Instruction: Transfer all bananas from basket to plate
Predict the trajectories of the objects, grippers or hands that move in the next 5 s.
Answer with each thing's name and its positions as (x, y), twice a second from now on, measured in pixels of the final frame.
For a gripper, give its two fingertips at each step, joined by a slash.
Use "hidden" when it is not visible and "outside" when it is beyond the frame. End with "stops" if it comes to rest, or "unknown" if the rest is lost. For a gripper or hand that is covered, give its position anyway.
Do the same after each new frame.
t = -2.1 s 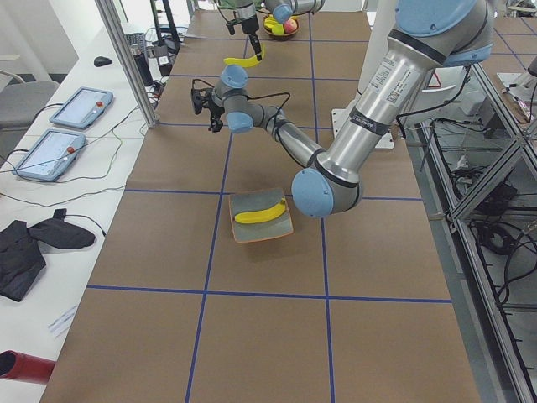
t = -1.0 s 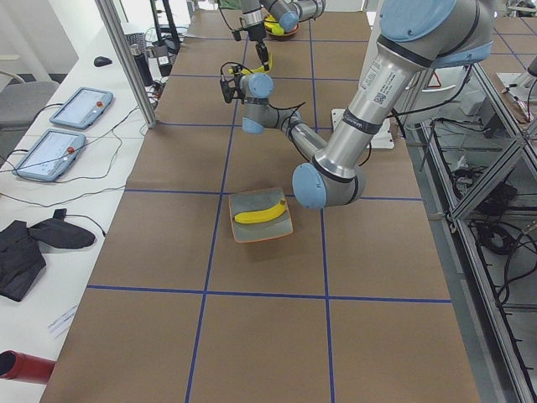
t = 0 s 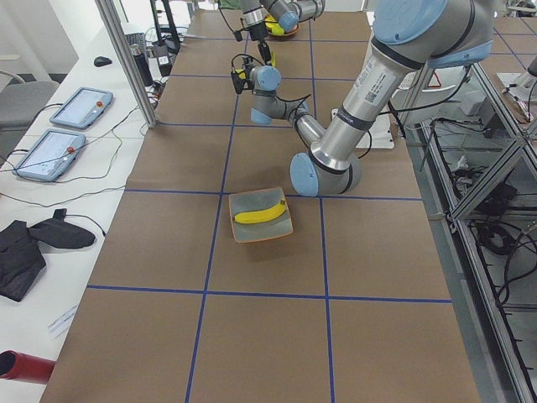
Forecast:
yellow banana: (256, 70) (256, 70) (256, 70) (256, 71) (256, 72) (253, 76) (246, 84) (238, 95) (225, 128) (212, 160) (224, 172)
robot's left gripper: (250, 85)/(245, 65) (251, 85)/(246, 65) (254, 84)/(249, 66) (255, 80)/(253, 71) (255, 80)/(253, 72) (255, 82)/(253, 74) (253, 91)/(252, 83) (237, 101)/(235, 93) (215, 127)/(213, 118) (215, 167)/(214, 157) (226, 188)/(225, 179)
robot's right gripper: (270, 69)/(269, 68) (271, 69)/(270, 68) (271, 69)/(270, 68) (271, 70)/(269, 69) (271, 68)/(268, 66) (269, 65)/(267, 63) (262, 56)/(262, 54) (247, 49)/(248, 46) (237, 49)/(237, 42) stops

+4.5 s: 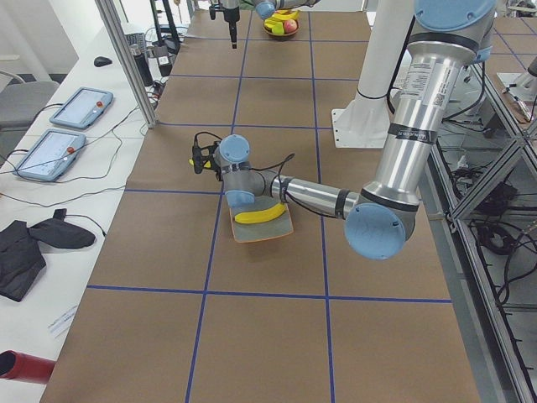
yellow banana: (211, 162) (224, 172) (237, 182) (250, 192) (253, 200) (255, 205) stops
robot's left gripper: (216, 168)/(215, 159) (226, 189)/(225, 179) (237, 195)/(235, 185) (244, 198)/(242, 189) (246, 202)/(245, 193) (247, 206)/(245, 184) (237, 200)/(234, 177) (217, 188)/(212, 164) (213, 187)/(208, 163) stops
robot's right gripper: (235, 48)/(234, 39) (235, 48)/(234, 39) (236, 48)/(235, 39) (236, 48)/(236, 40) (236, 49)/(236, 40) (236, 48)/(236, 40) (235, 45)/(235, 36) (240, 30)/(238, 22) (254, 4)/outside (272, 5)/outside (285, 9)/(283, 1)

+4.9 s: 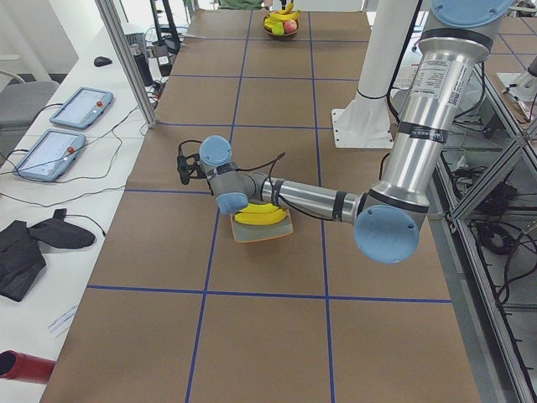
yellow banana: (283, 16) (283, 16) (283, 16) (283, 16) (283, 16) (283, 16) (283, 16) (283, 16) (282, 15) (281, 14) (267, 11)
robot's right gripper: (284, 9)/(282, 0) (289, 14)/(287, 6) (294, 16)/(290, 8) (295, 16)/(291, 8) (293, 17)/(289, 9) (293, 18)/(289, 10) (295, 18)/(292, 10) (296, 19)/(293, 11) (295, 18)/(294, 15) (294, 17)/(293, 14) (290, 4)/(288, 0)

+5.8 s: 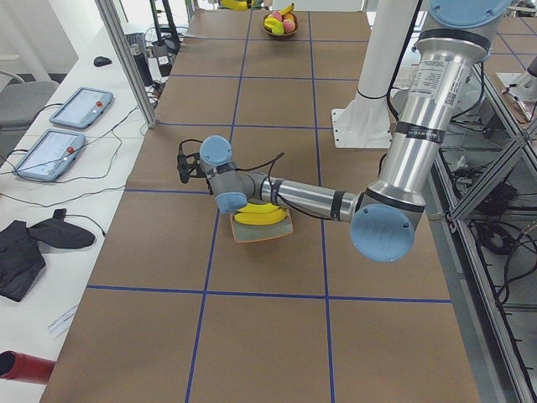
yellow banana: (236, 4) (236, 25) (236, 46) (239, 63) (249, 69) (260, 74) (261, 77) (260, 78) (261, 78) (260, 79) (259, 82)
robot's left gripper: (211, 188)/(207, 164) (202, 180)/(199, 157) (206, 137)/(200, 115) (220, 106)/(215, 84) (236, 93)/(233, 71) (244, 91)/(240, 70) (247, 92)/(243, 71) (253, 94)/(249, 73) (256, 92)/(253, 73) (256, 89)/(254, 76) (256, 88)/(254, 80)
robot's right gripper: (249, 9)/(247, 5) (236, 37)/(235, 33) (244, 59)/(243, 56) (256, 65)/(255, 64) (269, 69)/(268, 68) (277, 76)/(276, 75) (276, 80)/(274, 79) stops

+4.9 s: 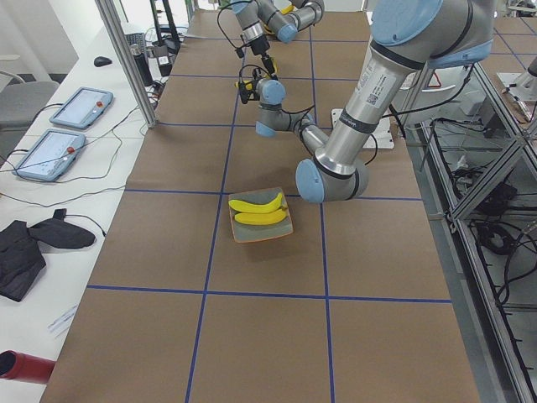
yellow banana: (258, 82) (259, 83) (259, 84) (252, 98) (245, 111) (239, 126) (240, 158) (243, 175) (245, 184) (248, 189) (251, 192)
robot's left gripper: (256, 88)/(254, 80) (256, 88)/(255, 81) (257, 91)/(256, 83) (257, 97)/(256, 89) (247, 106)/(246, 99) (233, 136)/(232, 128) (237, 169)/(235, 160) (240, 188)/(238, 179) (243, 194)/(241, 185) (248, 194)/(246, 186) (250, 198)/(249, 190)
robot's right gripper: (275, 81)/(274, 79) (274, 79)/(273, 76) (269, 74)/(269, 71) (264, 64)/(265, 62) (255, 43)/(257, 43) (245, 39)/(249, 35) (244, 44)/(248, 37) stops

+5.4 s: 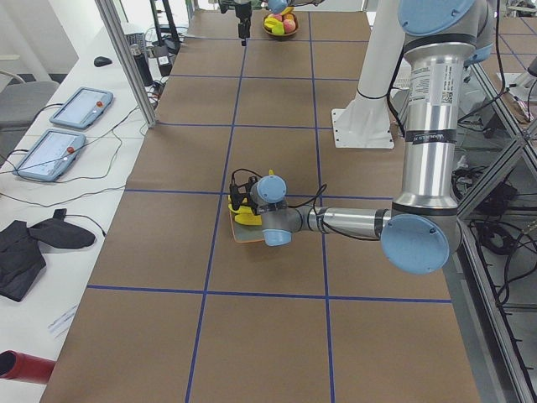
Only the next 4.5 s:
robot's left gripper: (251, 202)/(250, 194) (253, 204)/(251, 189) (249, 204)/(246, 181) (231, 197)/(227, 172) (219, 201)/(215, 175) (215, 204)/(212, 178) (212, 204)/(209, 178) (210, 199)/(208, 173) stops
robot's right gripper: (244, 45)/(248, 38) (244, 44)/(247, 37) (243, 42)/(247, 35) (242, 36)/(245, 28) (247, 22)/(246, 12) outside (272, 1)/outside (285, 4)/outside (289, 9)/(284, 1) (289, 10)/(284, 2)

